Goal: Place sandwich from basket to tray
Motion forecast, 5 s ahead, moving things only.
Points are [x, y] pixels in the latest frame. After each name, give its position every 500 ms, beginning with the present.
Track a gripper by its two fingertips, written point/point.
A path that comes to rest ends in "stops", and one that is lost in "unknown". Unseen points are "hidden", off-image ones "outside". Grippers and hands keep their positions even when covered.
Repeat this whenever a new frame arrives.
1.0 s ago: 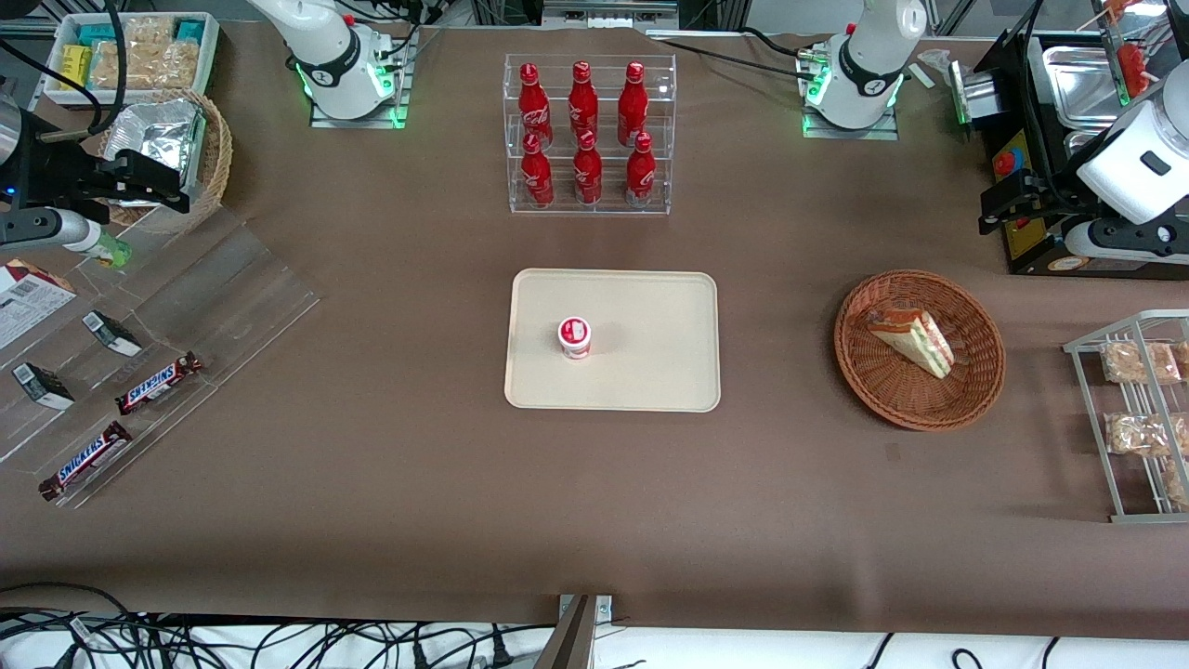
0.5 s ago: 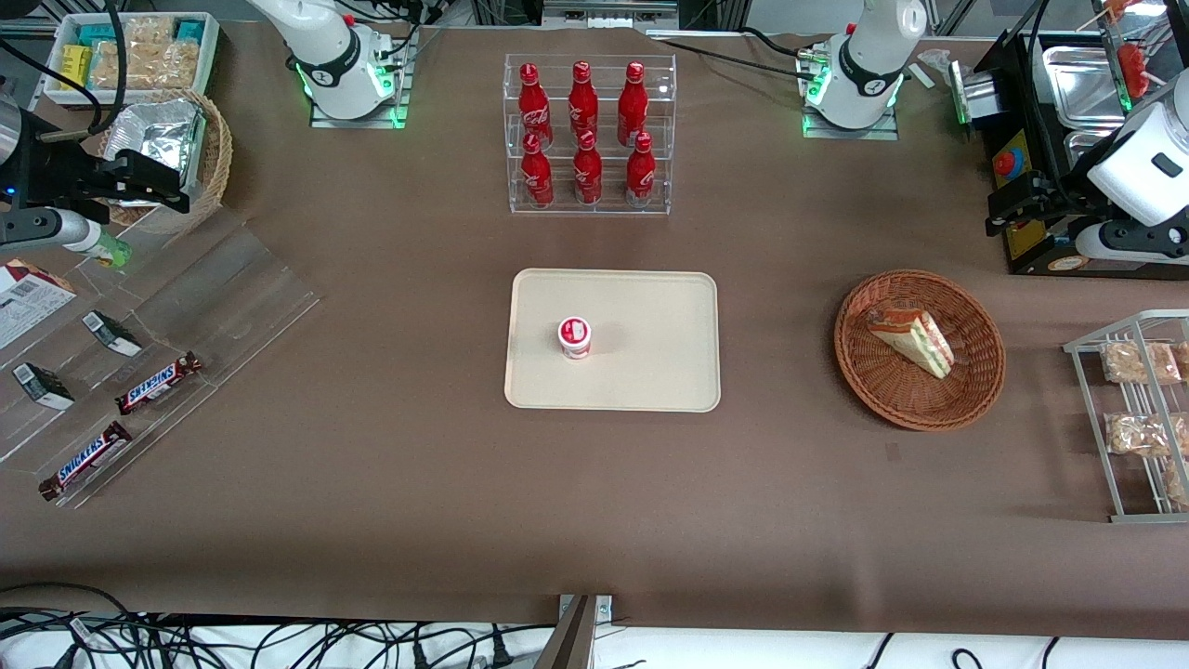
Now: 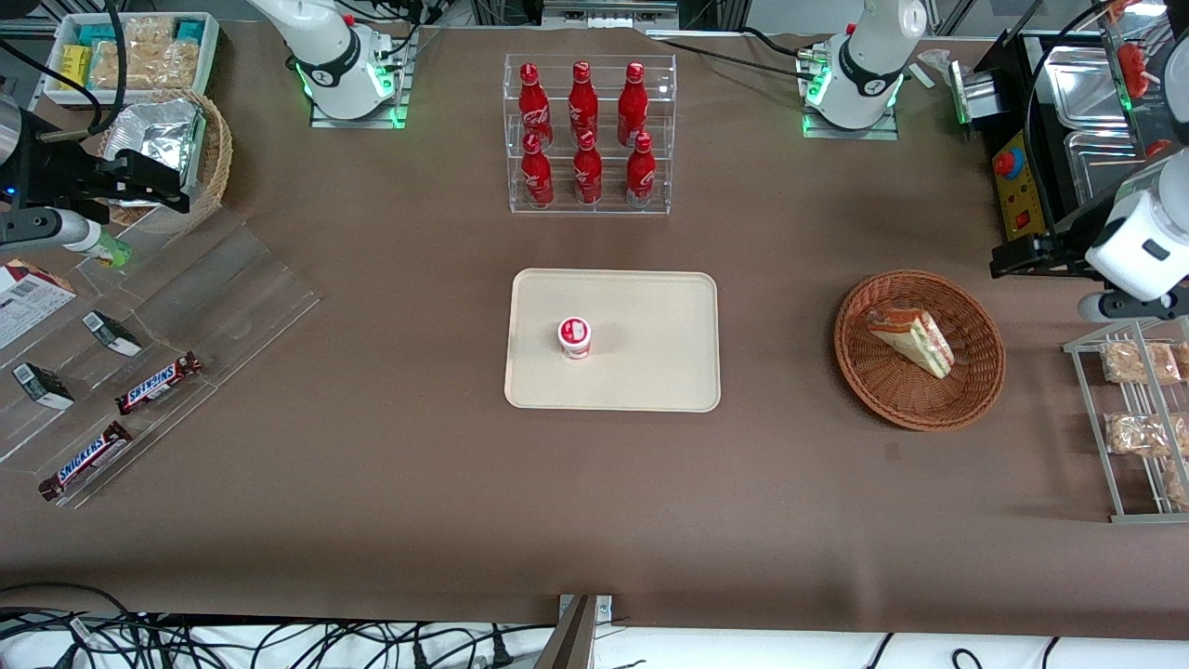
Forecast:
wrapped triangular sandwich: [914, 342] [914, 342] [914, 342] [914, 342] [914, 342] [918, 342] [929, 342] [939, 342] [948, 324] [873, 305] [788, 304]
gripper: [995, 273]/[1066, 268] [975, 317]/[1030, 289] [945, 339]/[984, 301] [920, 353]/[952, 316] [906, 357]/[936, 321] [899, 351]/[921, 325] [905, 345]/[915, 333] [933, 338]/[940, 331] [950, 319]/[960, 312] [876, 297]/[889, 295] [783, 277]/[796, 278]

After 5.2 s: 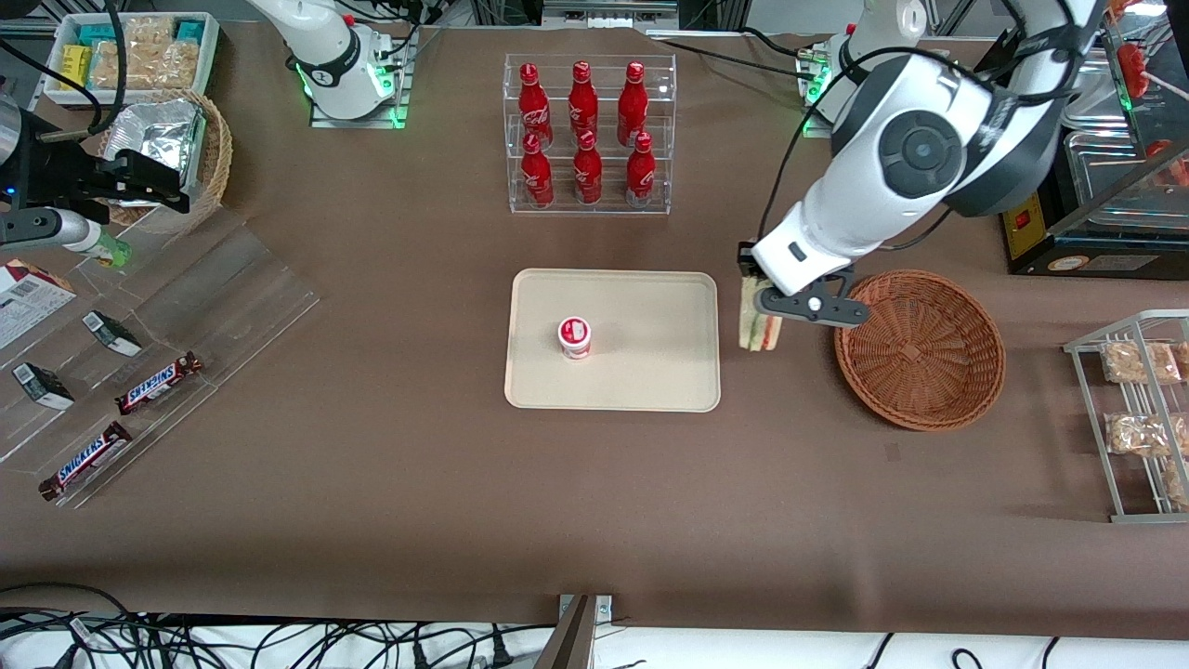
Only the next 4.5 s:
wrapped triangular sandwich: [760, 307] [729, 313] [698, 320] [668, 327] stops
gripper: [756, 282]/[769, 284] [693, 300]/[705, 302] [671, 307]/[682, 308] [662, 310]/[671, 311] [655, 315]/[682, 316] [643, 326]/[693, 326] [727, 339]/[788, 323] [788, 319]/[852, 294] [875, 300]/[942, 278] [985, 270]/[1059, 264]

